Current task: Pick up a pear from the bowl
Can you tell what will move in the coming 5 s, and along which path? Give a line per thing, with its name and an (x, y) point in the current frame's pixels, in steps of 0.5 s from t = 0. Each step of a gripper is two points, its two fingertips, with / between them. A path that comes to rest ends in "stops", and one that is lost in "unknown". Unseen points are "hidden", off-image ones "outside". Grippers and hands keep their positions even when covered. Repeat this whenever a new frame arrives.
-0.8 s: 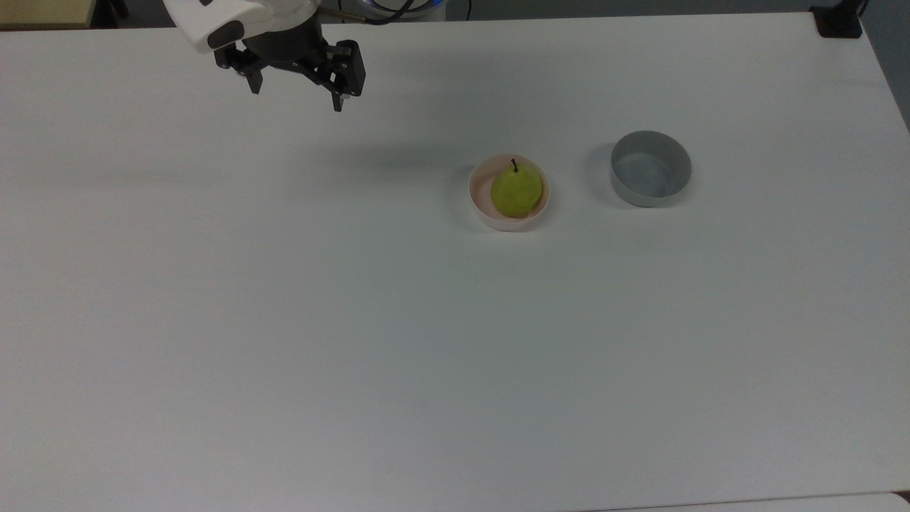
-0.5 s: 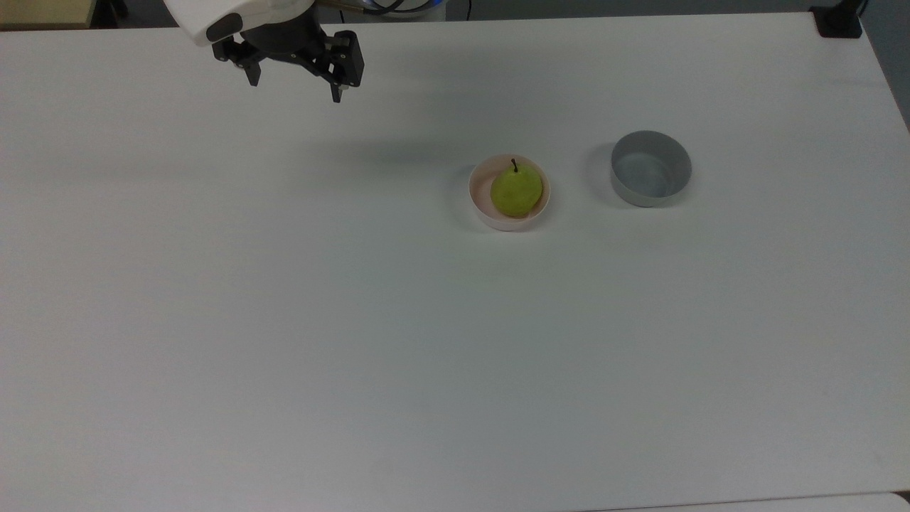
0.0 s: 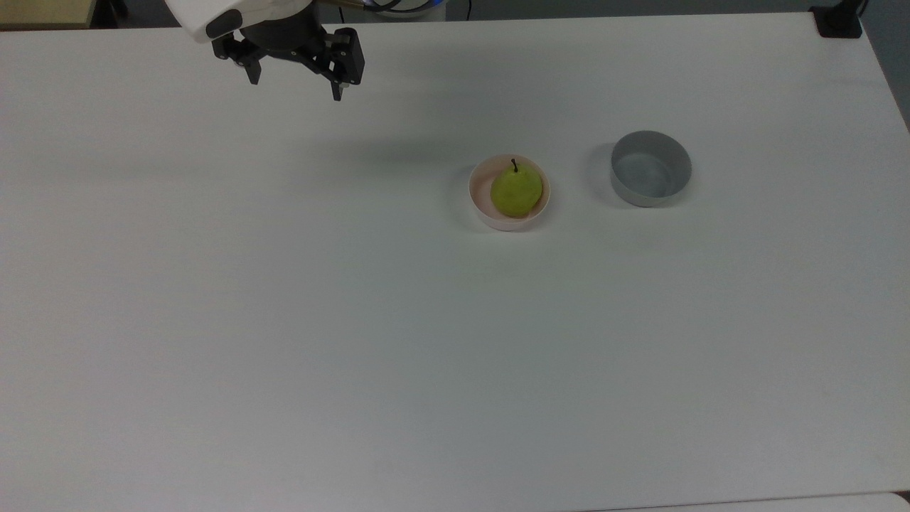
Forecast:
green pear: (518, 191) (518, 191) (518, 191) (518, 191) (518, 191) (513, 191) (502, 192) (506, 192) (506, 168) (477, 153) (381, 162)
gripper: (260, 77)/(335, 92) (306, 84)/(381, 92) (399, 88)/(475, 86) (449, 115)/(518, 107) (464, 153)/(527, 144) (478, 176)/(534, 166) (484, 182)/(523, 175) (487, 182)/(526, 175) (487, 166)/(528, 157) (463, 135)/(506, 126) (342, 142)/(388, 136)

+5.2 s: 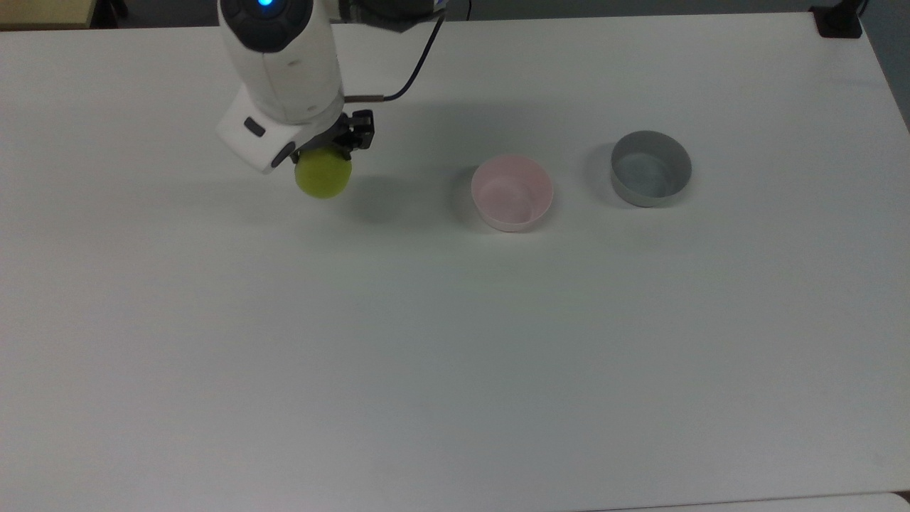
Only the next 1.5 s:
green pear: (323, 171) (322, 201) (325, 212) (326, 213)
gripper: (300, 153)/(346, 150) (298, 185)/(341, 182) (298, 200)/(349, 196) (289, 199)/(352, 194)

